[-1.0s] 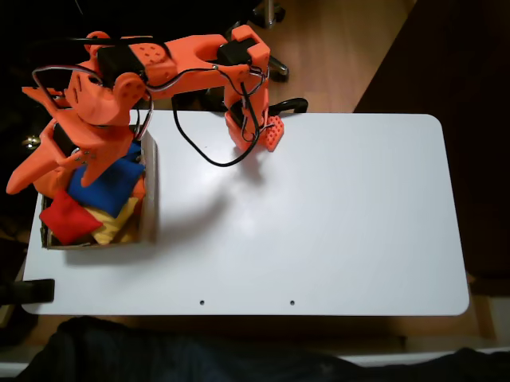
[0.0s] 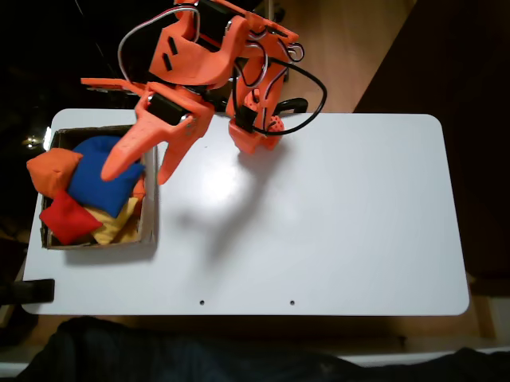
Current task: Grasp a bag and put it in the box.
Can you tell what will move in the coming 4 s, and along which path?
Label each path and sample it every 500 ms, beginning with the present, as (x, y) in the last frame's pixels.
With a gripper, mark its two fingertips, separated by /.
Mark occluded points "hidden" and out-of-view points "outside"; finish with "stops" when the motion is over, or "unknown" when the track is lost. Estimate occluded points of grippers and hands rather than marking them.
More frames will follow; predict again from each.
gripper: (162, 179)/(106, 193) (203, 185)/(171, 201) (232, 194)/(219, 211) (252, 201)/(250, 218) (261, 207)/(262, 212) (261, 207)/(261, 207) (260, 198)/(260, 198) (257, 192)/(257, 192) (256, 192)/(256, 192)

